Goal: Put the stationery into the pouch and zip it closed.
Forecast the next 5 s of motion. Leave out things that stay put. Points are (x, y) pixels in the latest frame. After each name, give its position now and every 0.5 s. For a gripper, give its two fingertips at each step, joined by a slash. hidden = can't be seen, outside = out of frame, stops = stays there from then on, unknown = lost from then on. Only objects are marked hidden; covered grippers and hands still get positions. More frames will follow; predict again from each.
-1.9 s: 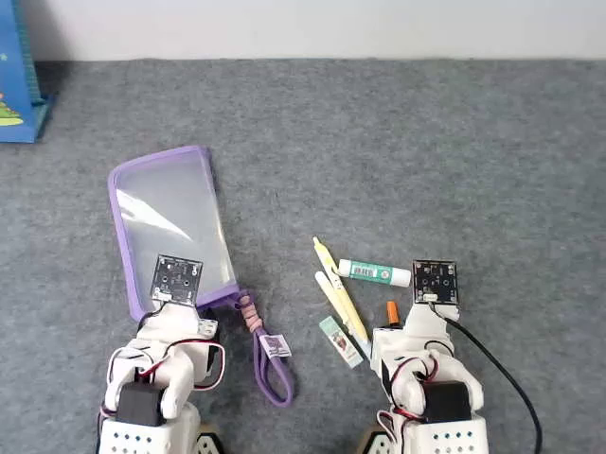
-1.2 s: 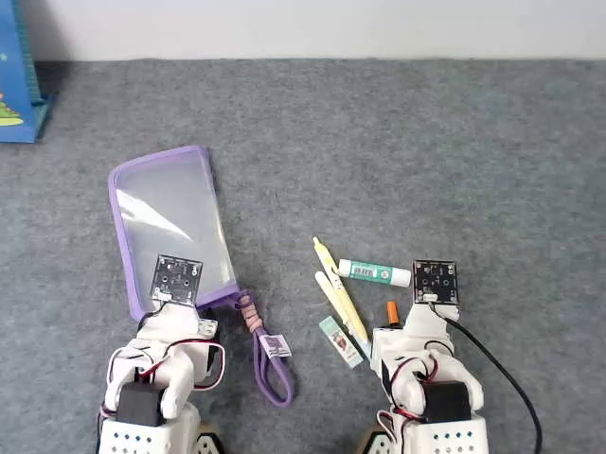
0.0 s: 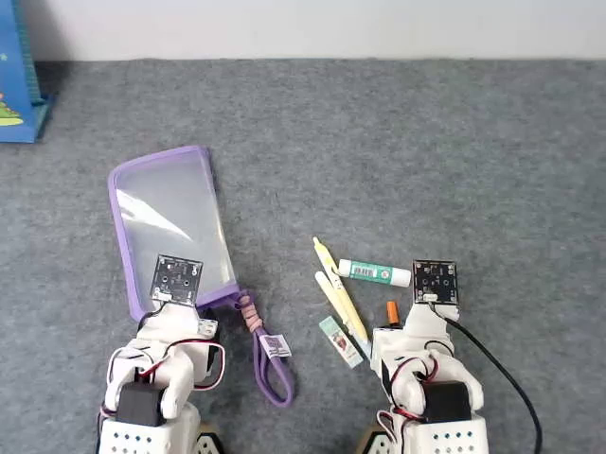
left gripper: (184, 316)/(191, 317) (184, 316)/(191, 317) (184, 316)/(191, 317) (175, 312)/(183, 312) (167, 308)/(175, 308) (111, 305)/(119, 304) (85, 314)/(92, 313) (78, 317)/(86, 315) (76, 318)/(84, 316) (80, 317)/(87, 316) (85, 316)/(93, 314)
right gripper: (415, 329)/(422, 329) (415, 329)/(422, 329) (415, 329)/(422, 329) (401, 315)/(409, 314) (388, 302)/(396, 299) (351, 299)/(359, 295) (306, 301)/(315, 294) (253, 319)/(266, 305) (245, 320)/(264, 301) (248, 322)/(268, 303) (257, 326)/(275, 307)

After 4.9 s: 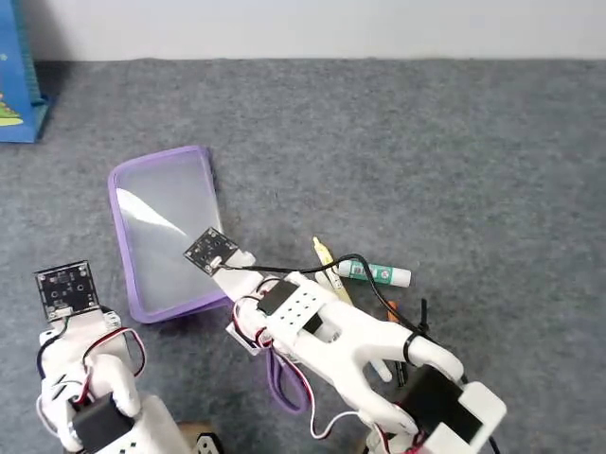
purple translucent zip pouch: (174, 233) (174, 233) (174, 233) (174, 233) (194, 217) (230, 195) (286, 119) (273, 125) (269, 141) (278, 143) (280, 147)
left gripper: (85, 316)/(93, 314) (85, 316)/(93, 314) (85, 316)/(93, 314) (87, 316)/(95, 314) (87, 316)/(95, 314) (87, 316)/(95, 314) (87, 316)/(95, 314) (87, 316)/(95, 314) (87, 316)/(95, 314) (87, 315)/(103, 308) (86, 315)/(114, 301)
right gripper: (256, 325)/(275, 306) (261, 327)/(277, 310) (257, 318)/(268, 306) (259, 316)/(268, 307) (264, 247)/(275, 236) (275, 165)/(289, 155) (289, 71)/(303, 64) (256, 94)/(268, 85) (264, 128)/(275, 117) (289, 100)/(300, 88) (290, 73)/(301, 60)

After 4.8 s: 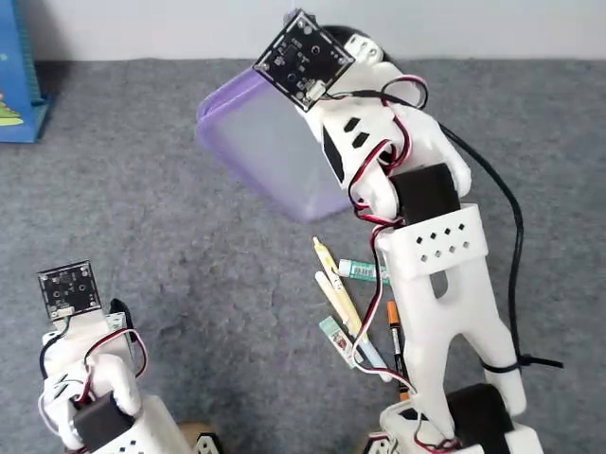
purple translucent zip pouch: (287, 137) (270, 162) (249, 186) (224, 204) (233, 203) (244, 209) (254, 214) (257, 214) (256, 204) (237, 201) (238, 200)
left gripper: (86, 315)/(114, 301) (86, 315)/(114, 301) (84, 315)/(112, 301) (79, 316)/(111, 299) (89, 310)/(139, 285) (111, 302)/(173, 281) (134, 293)/(208, 277) (153, 275)/(226, 263) (158, 261)/(221, 252) (151, 248)/(176, 242) (146, 248)/(175, 239)
right gripper: (308, 43)/(319, 31) (263, 117)/(273, 104) (227, 187)/(237, 175) (229, 238)/(237, 227) (234, 247)/(243, 236) (244, 255)/(254, 245) (254, 263)/(264, 253) (256, 265)/(266, 254) (256, 265)/(266, 254) (259, 265)/(270, 254) (280, 253)/(291, 243)

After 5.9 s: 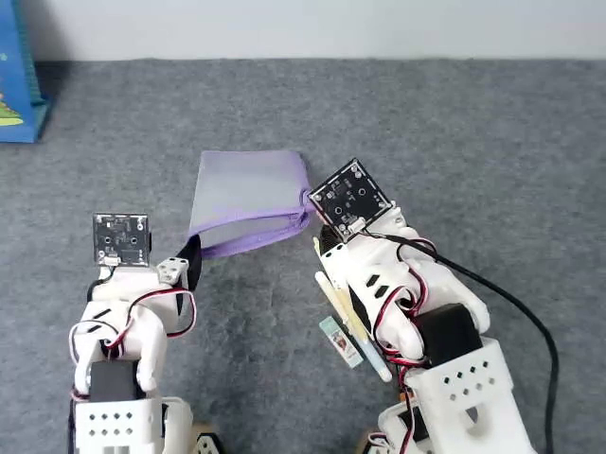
purple translucent zip pouch: (249, 200) (244, 200) (230, 214) (222, 224) (216, 231) stops
green and white glue stick: hidden hidden hidden hidden hidden hidden hidden hidden (312, 251) (247, 249) (221, 239)
left gripper: (139, 252)/(198, 235) (163, 245)/(183, 240) (157, 249)/(169, 245) (151, 250)/(162, 247) (147, 250)/(156, 247) stops
right gripper: (325, 227)/(336, 217) (325, 227)/(336, 217) (328, 229)/(349, 214) (339, 249)/(365, 231) (353, 273)/(381, 253) (362, 282)/(383, 263) (349, 275)/(367, 259) (323, 265)/(346, 251) (298, 254)/(324, 244) (231, 252)/(257, 237) (205, 242)/(234, 222)

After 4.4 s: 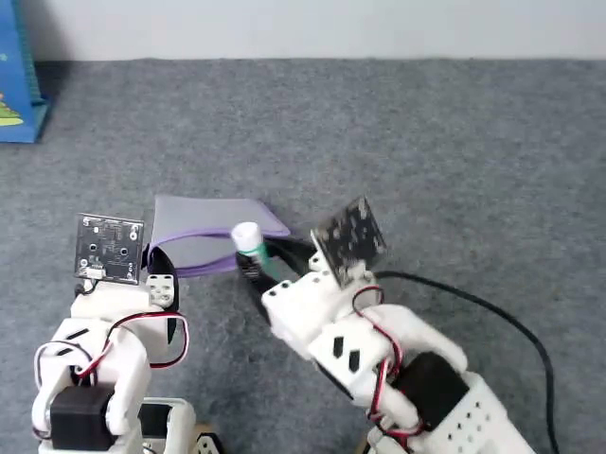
green and white glue stick: (254, 252) (221, 238) (223, 240) hidden hidden hidden hidden hidden hidden hidden hidden
right gripper: (238, 254)/(263, 241) (205, 241)/(233, 222) (207, 246)/(237, 223) (218, 234)/(248, 213) (229, 222)/(258, 204) (260, 215)/(291, 200) (349, 267)/(382, 258) (348, 275)/(380, 268) (346, 272)/(376, 265) (360, 296)/(389, 287) (377, 317)/(403, 310)

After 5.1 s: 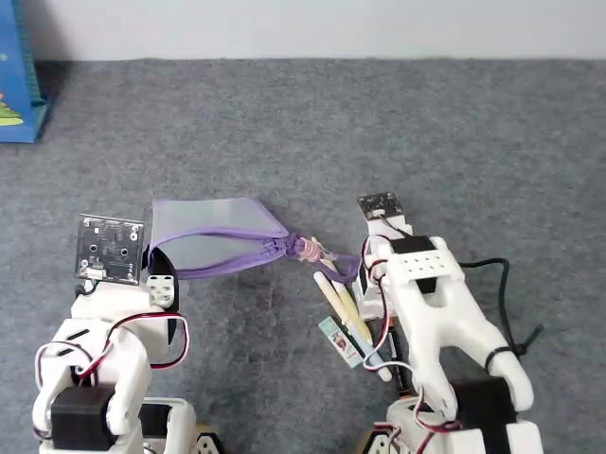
purple translucent zip pouch: (213, 236) (213, 236) (213, 236) (213, 236) (213, 236) (213, 236) (213, 236) (213, 236) (204, 238) (193, 238) (193, 238)
black and orange marker: (397, 352) (398, 352) (354, 307) (311, 263) (268, 219) (258, 228) (247, 237) (237, 246) (200, 246) (193, 246) (193, 246)
left gripper: (146, 250)/(154, 248) (146, 250)/(154, 248) (146, 250)/(154, 248) (146, 250)/(154, 248) (146, 250)/(154, 248) (146, 250)/(154, 248) (146, 250)/(154, 248) (146, 250)/(154, 248) (133, 251)/(141, 250) (119, 253)/(128, 251) (119, 253)/(128, 251)
right gripper: (381, 322)/(406, 315) (388, 323)/(401, 320) (350, 279)/(364, 273) (312, 235)/(326, 226) (274, 191)/(289, 180) (261, 205)/(279, 189) (248, 219)/(269, 197) (235, 233)/(259, 206) (285, 232)/(314, 213) (335, 248)/(367, 243) (343, 255)/(377, 249)

